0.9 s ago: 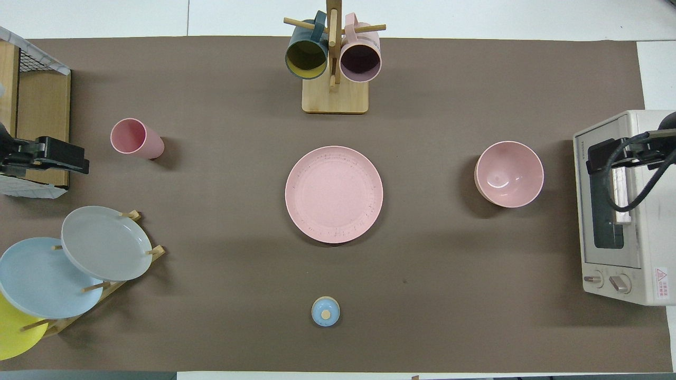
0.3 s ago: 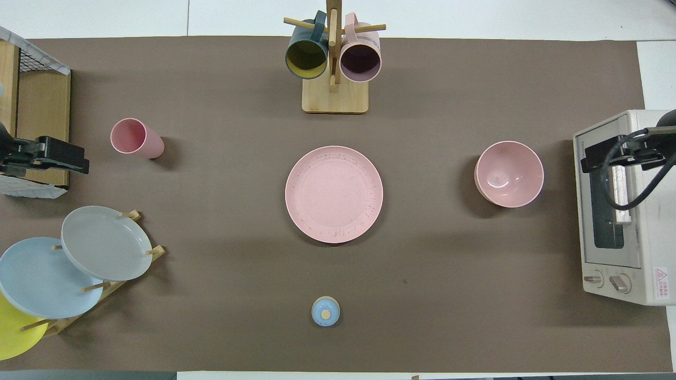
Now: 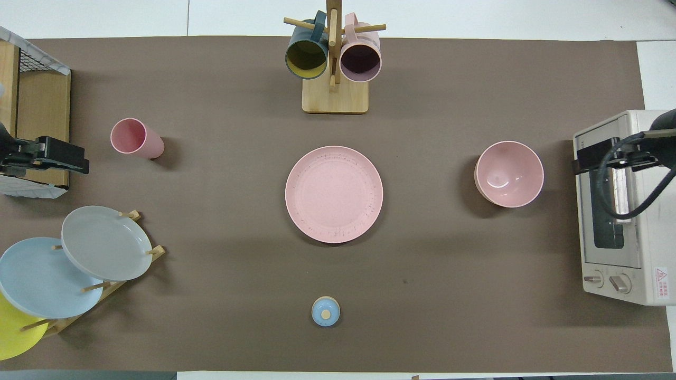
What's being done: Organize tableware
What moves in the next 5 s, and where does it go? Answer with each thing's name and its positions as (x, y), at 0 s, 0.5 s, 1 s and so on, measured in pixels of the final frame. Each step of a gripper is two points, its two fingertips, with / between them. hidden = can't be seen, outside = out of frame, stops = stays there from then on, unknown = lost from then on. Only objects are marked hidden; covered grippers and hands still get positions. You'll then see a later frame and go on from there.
pink bowl: (509, 174) (509, 174) (509, 174) (509, 174) (509, 174) hidden (334, 189) (332, 190) (333, 194) stops
robot's left gripper: (81, 166)/(21, 169) (81, 166)/(21, 169) (83, 166)/(23, 169) (84, 166)/(23, 168) (84, 166)/(24, 168) (83, 165)/(23, 167) (111, 137)/(60, 140) (144, 119)/(102, 124) (157, 127)/(118, 132) (157, 137)/(141, 138) (143, 129)/(141, 129)
robot's right gripper: (629, 164)/(574, 167) (480, 162)/(438, 165) (492, 167)/(454, 173) (491, 179)/(462, 186) (477, 183)/(475, 183) (462, 179)/(460, 179) (344, 188)/(341, 188) (297, 194)/(295, 194) (304, 200)/(302, 201) (311, 199)/(300, 200) (326, 178)/(306, 178)

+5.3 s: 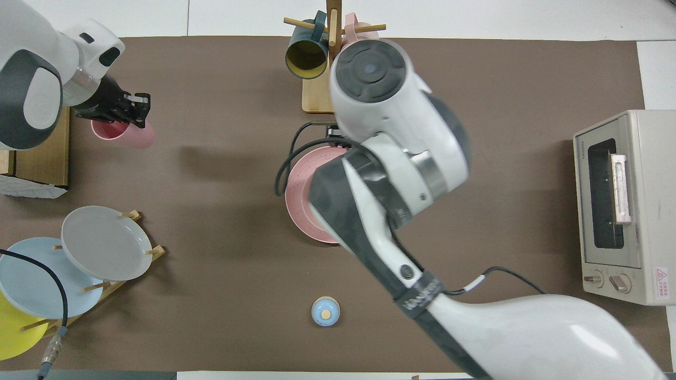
pink cup: (121, 127) (211, 142) hidden hidden hidden hidden (336, 196) stops
robot's left gripper: (139, 122)/(137, 122) (251, 133)/(249, 134) (341, 177)/(339, 178) (347, 189)/(346, 189) (348, 188)/(347, 189) (345, 166)/(314, 180) (207, 130)/(154, 150) (88, 153)/(28, 163) (97, 171)/(37, 178) (88, 177)/(28, 184) (86, 178)/(24, 184)
robot's right gripper: (390, 147)/(353, 145) (557, 156)/(499, 157) (603, 173)/(548, 174) (610, 179)/(556, 181) (623, 180)/(568, 180) (627, 179)/(573, 180) (634, 174)/(578, 176) (639, 163)/(583, 165) (652, 164)/(595, 164) stops

